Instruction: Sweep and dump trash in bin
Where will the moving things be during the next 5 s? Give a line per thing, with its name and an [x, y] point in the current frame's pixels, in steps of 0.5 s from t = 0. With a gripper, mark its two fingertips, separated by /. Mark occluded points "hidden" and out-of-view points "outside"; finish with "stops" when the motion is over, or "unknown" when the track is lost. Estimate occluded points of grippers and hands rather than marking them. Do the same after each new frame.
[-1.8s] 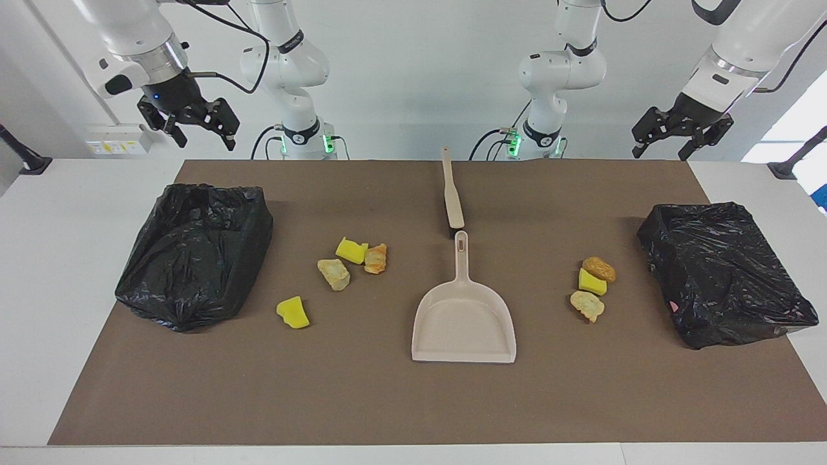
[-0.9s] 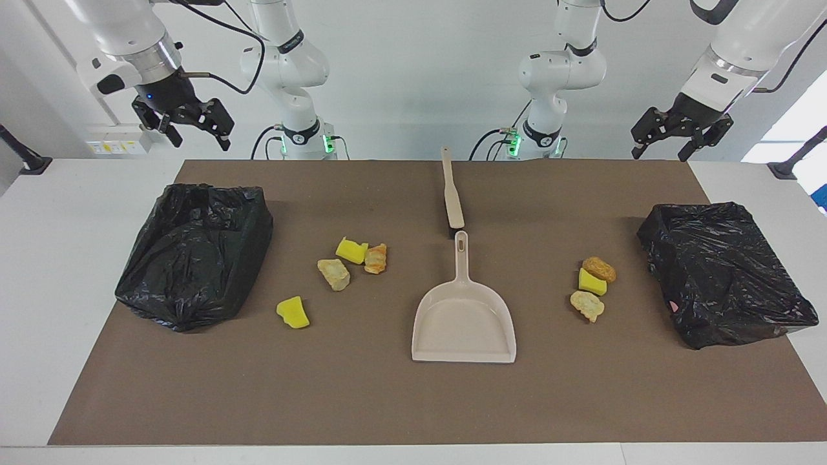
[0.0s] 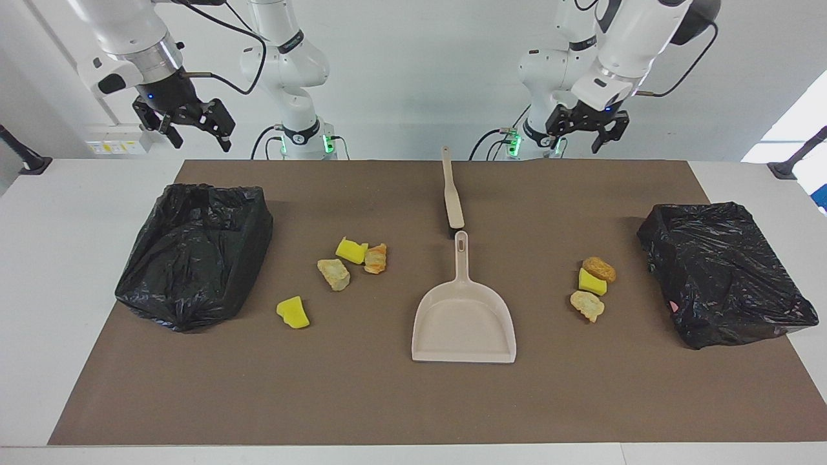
beige hand brush: [452, 196] [452, 196] [452, 196] [452, 196] [454, 195] [464, 192] [512, 192] [577, 209] [629, 228] [637, 235] [637, 236]
robot's left gripper: [552, 148]/[591, 151] [476, 163]/[511, 165] [435, 179]/[465, 180] [432, 180]/[462, 181] [445, 181]/[453, 181] [453, 175]/[461, 175] [501, 165]/[510, 164] [564, 185]/[573, 184] [614, 205]/[624, 204] [622, 214]/[632, 213] [621, 215]/[631, 215]
robot's right gripper: [182, 145]/[226, 149] [182, 145]/[227, 149] [182, 145]/[227, 149] [192, 158]/[236, 160] [222, 199]/[267, 196] [252, 225]/[294, 221] [301, 254]/[341, 251] [356, 248]/[396, 247] [416, 247]/[453, 247] [436, 259]/[472, 260] [446, 266]/[466, 266]

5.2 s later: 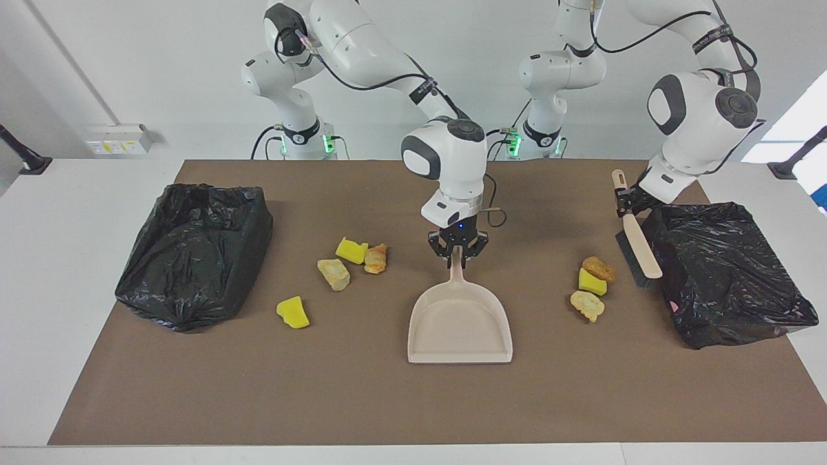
beige hand brush: [637, 236] [638, 244] [635, 256] [626, 261] [612, 262] [571, 261] [501, 250] [470, 239] [493, 234] [545, 248] [542, 286]
beige dustpan: [459, 314] [458, 301] [444, 272] [422, 264] stops
brown nugget: [600, 269] [600, 269] [600, 269] [597, 269] [588, 266] [549, 264] [479, 252] [455, 249] [442, 247] stops
yellow sponge piece: [592, 282] [592, 282] [592, 282] [592, 282] [587, 283] [549, 284] [479, 273] [414, 264] stops
pale pastry piece: [587, 305] [587, 305] [587, 305] [587, 305] [587, 305] [557, 308] [515, 310] stops
robot's left gripper: [621, 215]/[631, 215] [621, 220]/[630, 218] [617, 236]/[625, 234] [611, 242]/[620, 241] [598, 243]/[607, 242] [560, 242]/[569, 242] [491, 229]/[499, 229] [458, 219]/[467, 219] [477, 213]/[485, 213] [535, 224]/[545, 225] [535, 259]/[545, 260]
robot's right gripper: [449, 267]/[461, 268] [436, 254]/[449, 252] [407, 231]/[417, 224] [382, 241]/[387, 232] [380, 250]/[382, 240] stops

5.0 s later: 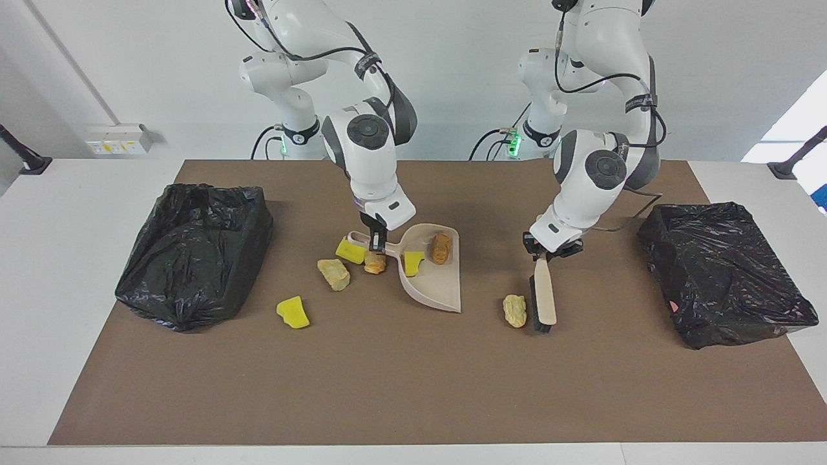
beige hand brush: [543, 287] [501, 273] [457, 249] [478, 243] [480, 203] [467, 182] [451, 186] [448, 190] stops
beige dustpan: [423, 264] [423, 264] [423, 264] [423, 264] [423, 264] [422, 264] [419, 264] [387, 255] [321, 247] [233, 241] [164, 224]
brown nugget: [442, 247] [442, 247] [442, 245] [442, 245] [442, 245] [441, 246] [436, 245] [406, 233] [344, 223] [262, 217] [198, 206]
yellow sponge piece: [412, 264] [412, 264] [412, 264] [412, 264] [412, 264] [412, 264] [409, 265] [377, 257] [310, 249] [223, 241] [154, 223]
pale pastry piece: [514, 310] [477, 303] [429, 274] [432, 274] [432, 274] [430, 274] [427, 274] [396, 266] [329, 259] [240, 251] [176, 237]
robot's left gripper: [536, 259]/[545, 260] [499, 248]/[508, 250] [461, 225]/[470, 228] [475, 220]/[484, 222] [484, 178]/[493, 179] [451, 159]/[459, 159] [441, 173]/[449, 173] [438, 175]/[446, 175] [432, 177]/[456, 175] [453, 198]/[483, 194] [510, 217]/[540, 214]
robot's right gripper: [381, 254]/[382, 244] [381, 254]/[382, 244] [381, 254]/[382, 244] [381, 254]/[382, 244] [381, 254]/[382, 244] [378, 255]/[380, 245] [375, 260]/[376, 250] [343, 254]/[344, 243] [266, 246]/[269, 234] [175, 239]/[179, 227] [93, 210]/[99, 199]

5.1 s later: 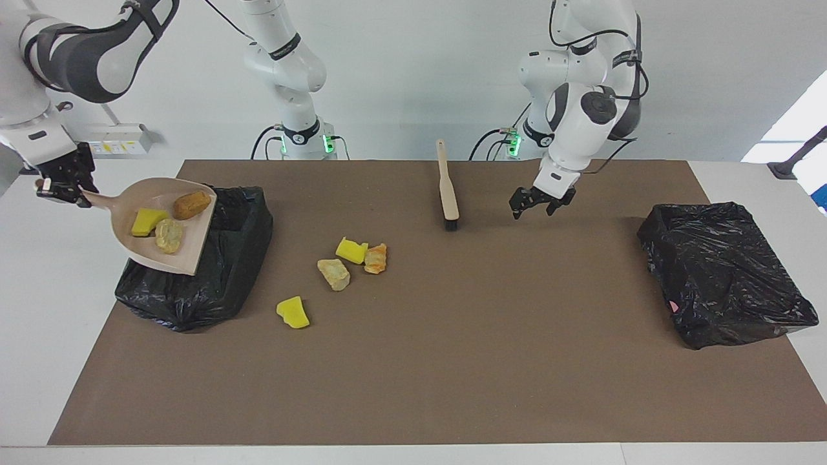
beige dustpan: [156, 222] [147, 225] [153, 213] [146, 202] [149, 203] [152, 203] [154, 199] [173, 196] [185, 200] [212, 218] [257, 232]
brown nugget: [191, 204] [184, 212] [236, 223] [218, 216] [218, 216] [218, 216] [218, 216] [218, 216] [218, 216] hidden [218, 216]
yellow sponge piece: [147, 221] [144, 223] [167, 219] [163, 211] [169, 215] [179, 218] [196, 221] [189, 236] hidden hidden [189, 236]
pale pastry piece: [169, 235] [169, 246] [212, 256] [212, 256] [212, 256] [212, 256] [212, 256] [212, 256] [212, 256] hidden [212, 256]
robot's left gripper: [516, 218]/[547, 214] [552, 203]/[585, 203] [584, 176]/[622, 176] [628, 141]/[669, 141] [628, 150]/[670, 150] [630, 149]/[673, 151] [642, 154]/[686, 155] stops
robot's right gripper: [86, 206]/[92, 194] [80, 200]/[88, 188] [91, 184]/[99, 173] [87, 167]/[95, 156] [87, 165]/[96, 154] [114, 168]/[123, 157] [105, 155]/[113, 144] [117, 159]/[126, 149] [122, 158]/[133, 149] [161, 168]/[175, 160] [224, 175]/[239, 171]

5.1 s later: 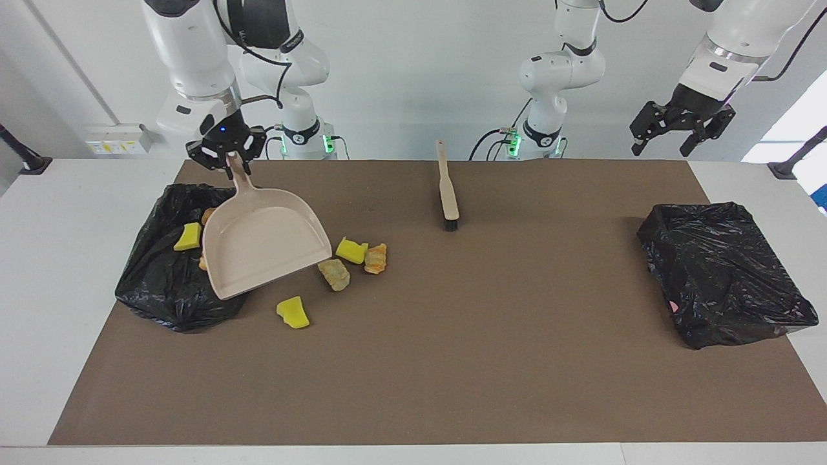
beige dustpan: [262, 234] [331, 255] [398, 265] [450, 287] [457, 306] [461, 314] stops
robot's left gripper: [638, 152]/[683, 153] [637, 152]/[682, 153] [637, 152]/[682, 152] [636, 150]/[681, 150] [637, 150]/[682, 150] [637, 150]/[681, 150] [637, 150]/[682, 150] [638, 150]/[683, 150] [585, 183]/[630, 184] [508, 244]/[547, 244] [453, 256]/[489, 258]
robot's right gripper: [233, 177]/[248, 173] [310, 198]/[324, 196] [387, 211]/[400, 210] [441, 235]/[454, 235] [453, 261]/[466, 262] [446, 257]/[478, 257] [439, 223]/[478, 223] [434, 188]/[470, 190] [427, 170]/[460, 171] [427, 162]/[456, 164] [433, 166]/[452, 167]

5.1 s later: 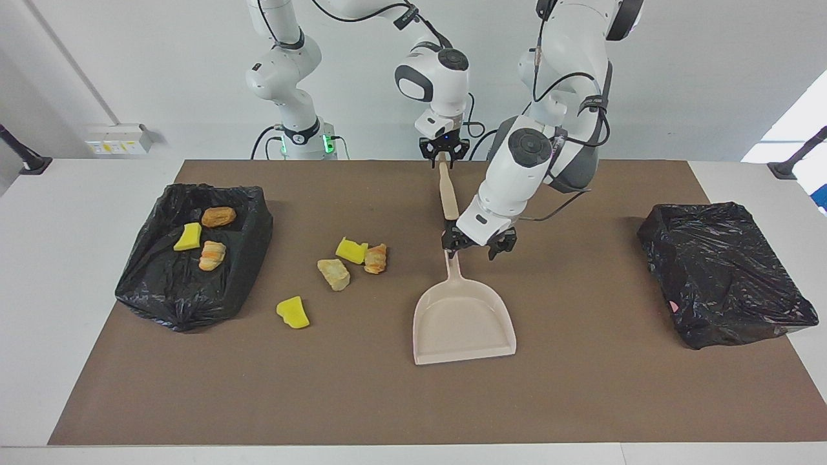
beige hand brush: [447, 191] [435, 188] [403, 187] [366, 195] [341, 200] [325, 204] [309, 210] [291, 231] [279, 272] [277, 298] [318, 292]
beige dustpan: [461, 315] [461, 315] [461, 315] [461, 315] [468, 312] [475, 303] [481, 289] [485, 274] [476, 264] [464, 250] [466, 237]
yellow sponge piece: [293, 311] [293, 311] [293, 311] [293, 311] [293, 311] [293, 311] [293, 311] [293, 311] [293, 311] [293, 311] [330, 296]
robot's left gripper: [451, 256]/[488, 257] [444, 256]/[479, 257] [439, 253]/[473, 253] [440, 256]/[463, 256] [450, 256]/[462, 256] [468, 251]/[480, 252] [486, 229]/[498, 232] [507, 212]/[519, 216] [514, 211]/[524, 218] [519, 218]/[525, 229] [523, 214]/[526, 224]
robot's right gripper: [435, 167]/[451, 167] [437, 167]/[445, 167] [402, 156]/[410, 157] [362, 164]/[371, 165] [335, 166]/[344, 165] [310, 171]/[320, 170] [298, 177]/[308, 176] [281, 194]/[292, 193] [272, 240]/[282, 240] [263, 266]/[274, 265] [302, 258]/[312, 257]

